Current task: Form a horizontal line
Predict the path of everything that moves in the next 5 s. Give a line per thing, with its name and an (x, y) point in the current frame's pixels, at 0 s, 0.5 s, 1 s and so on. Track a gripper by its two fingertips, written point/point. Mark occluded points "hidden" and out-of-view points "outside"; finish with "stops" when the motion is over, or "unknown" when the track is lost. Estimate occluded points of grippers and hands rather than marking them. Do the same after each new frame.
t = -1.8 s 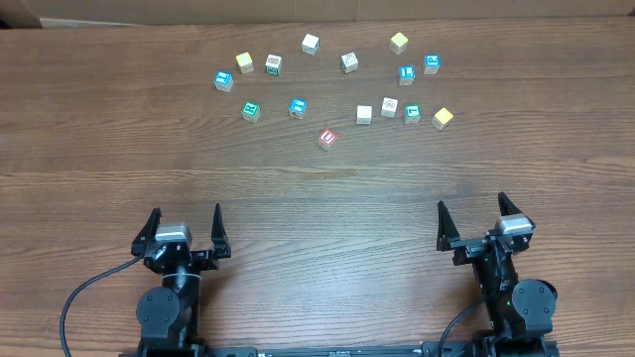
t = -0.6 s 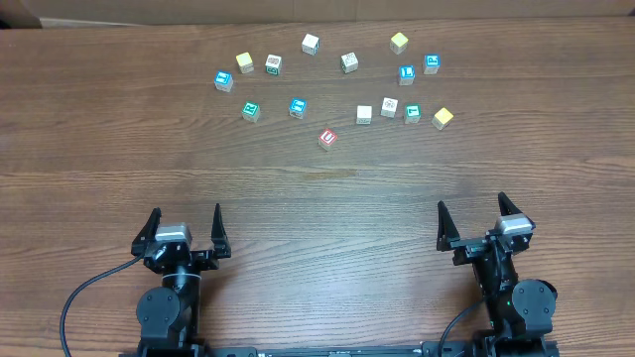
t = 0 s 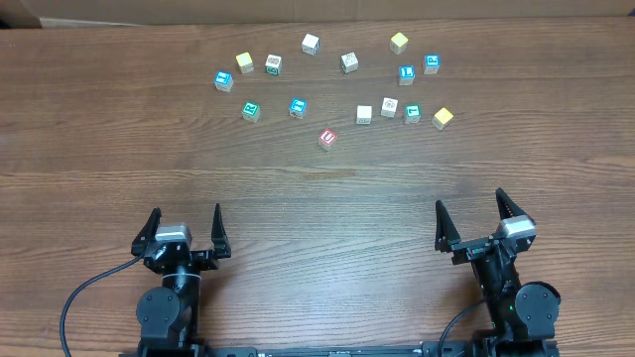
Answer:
robot's right gripper: (440, 202)/(494, 190) (459, 194)/(518, 182) (486, 106)/(554, 97) outside outside outside (412, 22)/(431, 24) (402, 57)/(426, 58) (389, 63)/(420, 60) (387, 75)/(416, 72) (400, 74)/(418, 73)

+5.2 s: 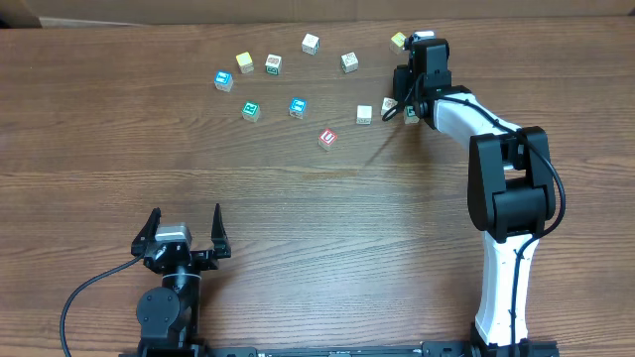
blue letter L block: hidden hidden hidden hidden hidden hidden (424, 185) (406, 202) (401, 201) stops
robot's right gripper: (402, 74)/(416, 73) (405, 72)/(413, 71) (404, 73)/(414, 72) (417, 33)/(426, 33) (468, 28)/(480, 29) (439, 135)/(449, 136) (419, 184)/(427, 186) (404, 201)/(413, 202) (397, 198)/(406, 197) (390, 199)/(418, 198) (390, 204)/(422, 202)

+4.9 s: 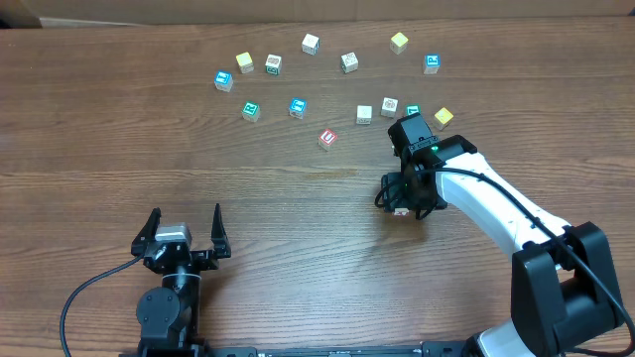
robot's right gripper: (390, 203)/(421, 201) (393, 207)/(421, 206) (391, 202)/(420, 202) (392, 204)/(415, 205) (397, 205)/(411, 205) (398, 203)/(410, 203) (397, 203)/(412, 202) (398, 202)/(412, 202) (396, 200)/(412, 200) (396, 207)/(415, 206) (394, 206)/(406, 205)

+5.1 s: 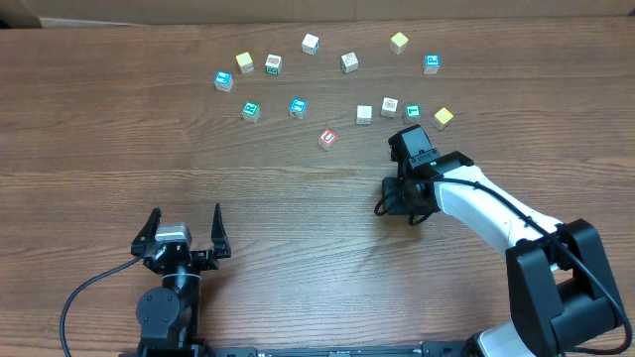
robot's right gripper: (390, 205)/(402, 204) (379, 148)/(390, 148) (305, 152)/(315, 151) (288, 189)/(298, 188) (290, 193)/(305, 192) (285, 194)/(309, 192) (282, 190)/(299, 189) (282, 193)/(292, 193) (269, 200)/(280, 200) (264, 201)/(274, 202) (263, 200)/(273, 200)

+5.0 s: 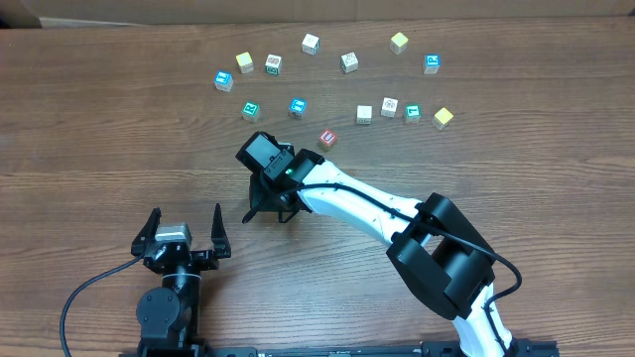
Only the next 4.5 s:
robot's right gripper: (263, 200)/(273, 200) (258, 201)/(278, 201) (253, 207)/(274, 206) (257, 207)/(271, 207) (257, 206)/(270, 206) (277, 197)/(286, 197) (328, 163)/(337, 164) (331, 134)/(339, 136) (326, 154)/(335, 155) (320, 129)/(329, 130)

